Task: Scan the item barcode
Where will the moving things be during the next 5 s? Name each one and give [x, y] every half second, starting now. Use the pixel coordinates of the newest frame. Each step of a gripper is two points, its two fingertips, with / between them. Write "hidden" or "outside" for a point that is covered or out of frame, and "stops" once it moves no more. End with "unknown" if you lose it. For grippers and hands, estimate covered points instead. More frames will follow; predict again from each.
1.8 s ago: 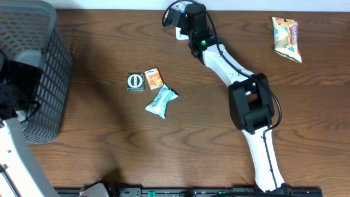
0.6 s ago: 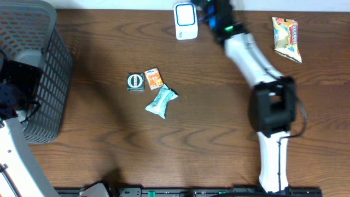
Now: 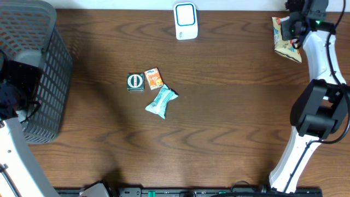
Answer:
small teal tissue pack: [286, 26] [272, 34] [278, 43] [285, 48] stops
yellow snack bag: [287, 39] [287, 39] [291, 39] [296, 39] stops
small orange tissue pack: [154, 78] [154, 78] [154, 78] [154, 78] [154, 78] [154, 78] [154, 78] [154, 78] [154, 78] [159, 80] [183, 82]
robot's right gripper: [289, 27]/[289, 27] [275, 35]/[275, 35] [284, 46]/[294, 47] [268, 28]/[294, 28] [211, 45]/[225, 44] [172, 64]/[189, 62] [150, 71]/[171, 65] [154, 70]/[167, 67] [151, 68]/[161, 65] [153, 76]/[163, 73] [196, 82]/[203, 79]

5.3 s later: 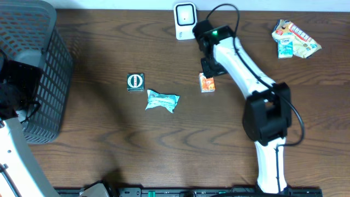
small orange tissue pack: [207, 82] [207, 82] [208, 82] [208, 84] [201, 89] [203, 91] [206, 91] [205, 91] [207, 91] [205, 83] [202, 79]
robot's right gripper: [213, 73]/[226, 70] [196, 79]/[208, 75] [203, 85]/[210, 83] [205, 83]/[205, 83] [197, 84]/[197, 84] [215, 92]/[221, 95] [216, 83]/[225, 84] [203, 92]/[212, 94] [208, 96]/[208, 96] [204, 81]/[204, 81] [202, 81]/[202, 81]

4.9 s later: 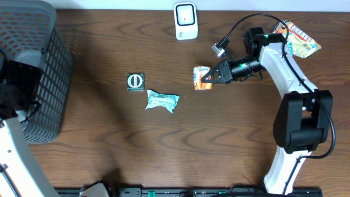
small orange tissue pack: [202, 78] [201, 83] [202, 85] stops
robot's right gripper: [203, 81]/[203, 81] [202, 86]/[202, 86] stops

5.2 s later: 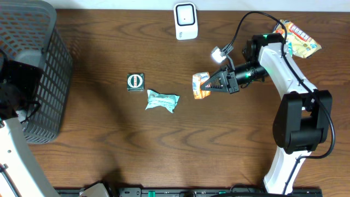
small orange tissue pack: [201, 85] [202, 84] [203, 70] [203, 43] hidden [184, 12] [182, 13] [180, 6] [181, 8] [183, 10] hidden
robot's right gripper: [202, 88]/[202, 88] [200, 85]/[200, 85] [210, 73]/[210, 73] [206, 21]/[206, 21] [194, 6]/[194, 6] [192, 9]/[192, 9] [193, 15]/[193, 15] [190, 5]/[190, 5] [188, 7]/[188, 7] [189, 12]/[189, 12] [223, 5]/[223, 5]

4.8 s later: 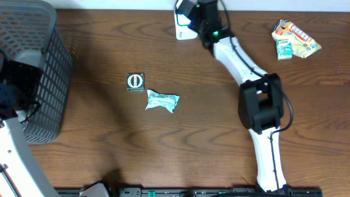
small teal tissue pack: [284, 49] [284, 49] [282, 51] [281, 53] hidden [278, 54] stops
robot's right gripper: [199, 7]/[199, 7] [284, 19]/[284, 19] [290, 41]/[318, 37] [263, 26]/[290, 19] [203, 42]/[222, 36] [169, 69]/[186, 63] [155, 87]/[172, 78] [156, 101]/[172, 91] [154, 109]/[169, 93] [158, 105]/[173, 87] [168, 101]/[169, 99]

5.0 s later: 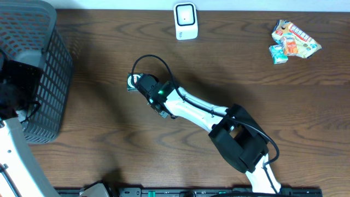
light blue wrapped packet: hidden [173, 91] [189, 97] [210, 102] [215, 103] [215, 103] [215, 103] [217, 103] stops
robot's right gripper: [168, 101]/[169, 99] [175, 96]/[175, 95] [188, 104]/[188, 104] [216, 105]/[225, 109] [234, 92]/[247, 95] [214, 93]/[226, 93] [209, 97]/[218, 95] [220, 98]/[231, 97] [215, 96]/[227, 93] [211, 105]/[224, 101] [223, 106]/[225, 105]

